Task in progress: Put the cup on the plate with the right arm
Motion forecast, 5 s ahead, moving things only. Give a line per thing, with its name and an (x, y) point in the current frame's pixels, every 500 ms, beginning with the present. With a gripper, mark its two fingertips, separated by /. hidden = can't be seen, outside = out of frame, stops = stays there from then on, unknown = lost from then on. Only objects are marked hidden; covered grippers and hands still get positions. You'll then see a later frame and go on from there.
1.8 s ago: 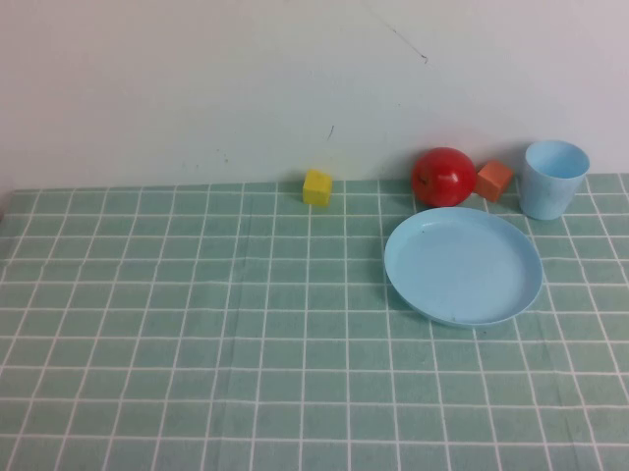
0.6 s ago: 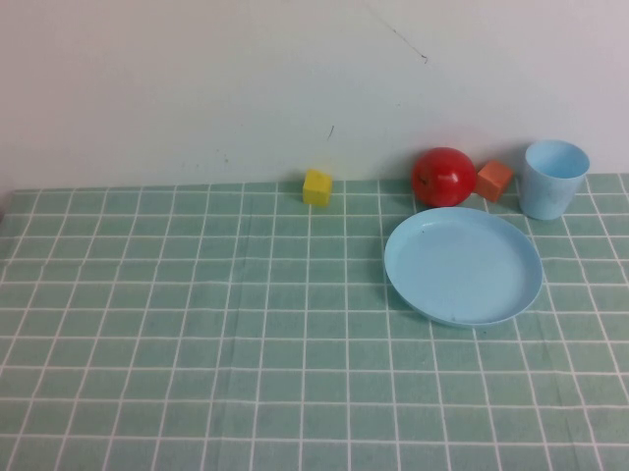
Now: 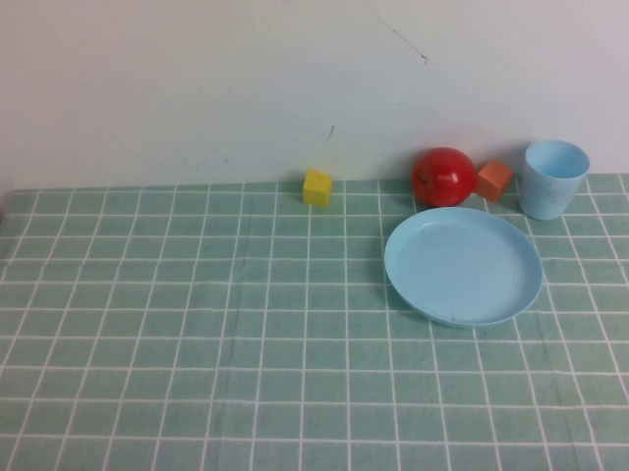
light blue cup: (553, 179) (553, 179) (553, 179) (553, 179) (553, 179) (553, 179) (553, 179) (553, 179) (553, 179) (553, 179) (552, 163)
robot's right gripper: outside outside outside outside outside outside outside outside (597, 154)/(618, 145) (561, 148)/(591, 139) (565, 172)/(572, 169)

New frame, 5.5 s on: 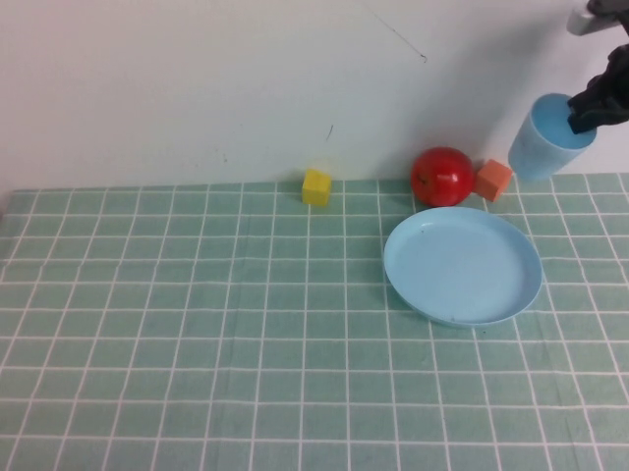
light blue cup: (550, 136) (467, 235) (467, 244) (467, 249) stops
robot's right gripper: (573, 127)/(574, 127) (483, 217)/(484, 216) (479, 230)/(482, 227) (492, 168)/(513, 151) outside outside outside outside outside outside outside

